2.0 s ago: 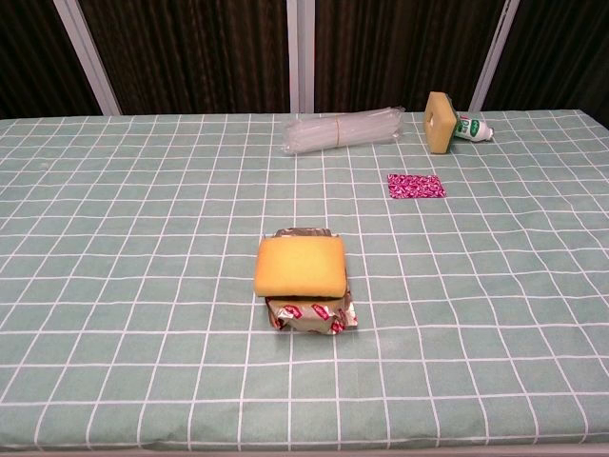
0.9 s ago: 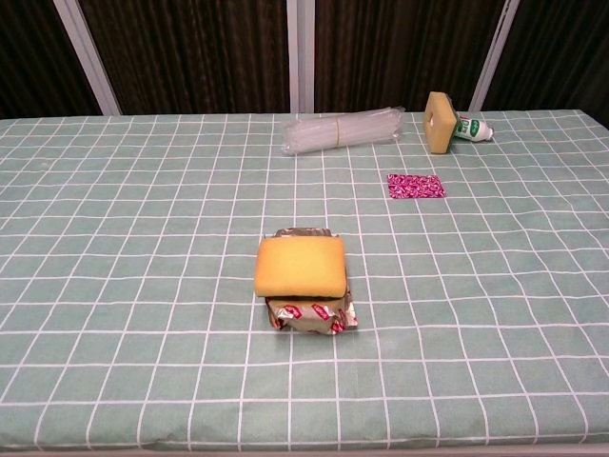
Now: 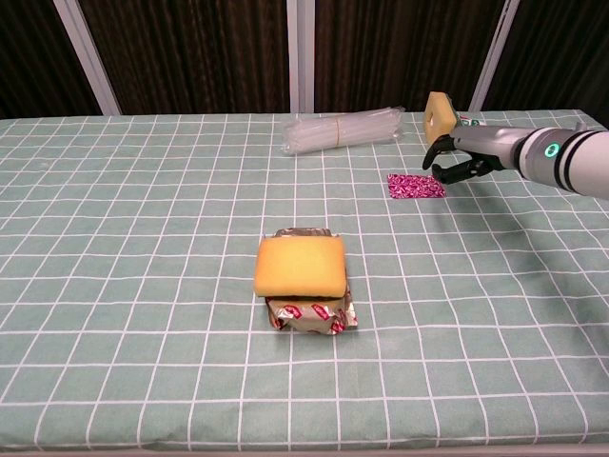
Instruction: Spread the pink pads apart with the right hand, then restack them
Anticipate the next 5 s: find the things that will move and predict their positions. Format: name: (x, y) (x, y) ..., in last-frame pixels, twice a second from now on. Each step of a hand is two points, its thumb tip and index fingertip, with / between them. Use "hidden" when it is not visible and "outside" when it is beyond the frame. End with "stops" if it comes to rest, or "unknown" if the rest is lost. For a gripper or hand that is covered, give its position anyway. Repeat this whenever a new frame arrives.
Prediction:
pink patterned pad: (416, 186) (416, 186) (424, 202) (432, 219) stops
pink patterned pad: hidden hidden (419, 192) (419, 192) (419, 192) (419, 192) (421, 193) (464, 199) (480, 201) stops
right robot hand: (434, 166)/(424, 168) (412, 178)/(406, 180) (422, 198)/(413, 197) (442, 211)/(428, 209) (435, 189)/(425, 186) (416, 189)/(407, 188) (417, 195)/(408, 194) (462, 198)/(454, 195) (489, 185)/(479, 184) (475, 185)/(463, 156) (453, 182)/(436, 150)

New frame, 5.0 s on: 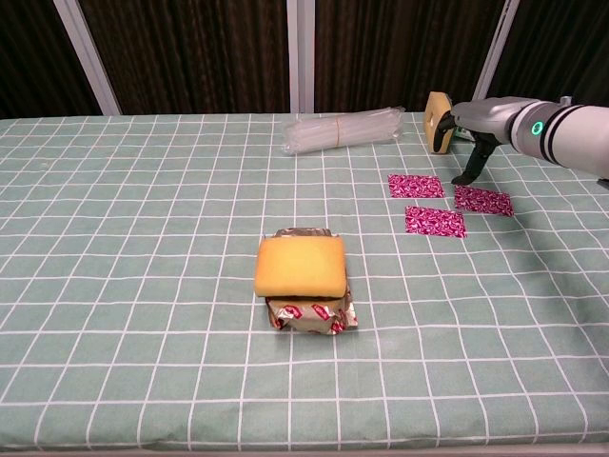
pink patterned pad: (416, 187) (416, 187) (416, 187) (416, 187) (419, 174) (432, 179) (449, 209) (429, 214) (435, 215) (434, 221) (434, 221)
right robot hand: (453, 182)/(436, 150) (431, 194)/(418, 167) (423, 201)/(412, 173) (422, 200)/(410, 173) (427, 187)/(417, 161) (441, 192)/(429, 165) (459, 224)/(447, 194) (436, 230)/(426, 200) (442, 232)/(432, 202) (448, 228)/(437, 192) (479, 210)/(472, 175)

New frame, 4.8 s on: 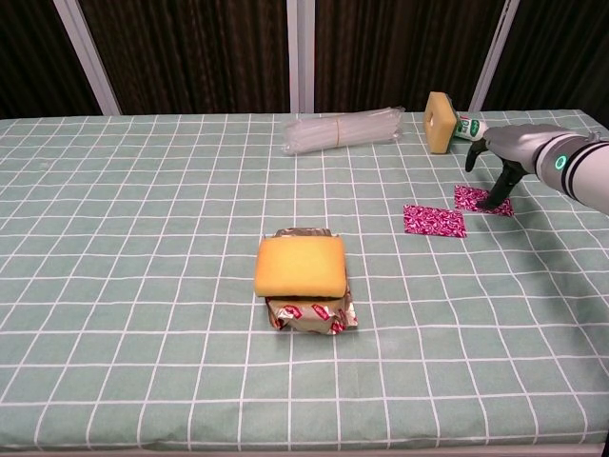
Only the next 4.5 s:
pink patterned pad: (483, 201) (483, 201) (482, 201) (483, 191) (453, 196) (433, 209) (432, 216) (435, 220) stops
right robot hand: (477, 205)/(468, 170) (482, 217)/(477, 183) (479, 216)/(476, 184) (480, 204)/(476, 175) (453, 211)/(444, 180) (434, 224)/(422, 192) (432, 232)/(421, 200) (437, 233)/(422, 196) (518, 184)/(507, 119) outside

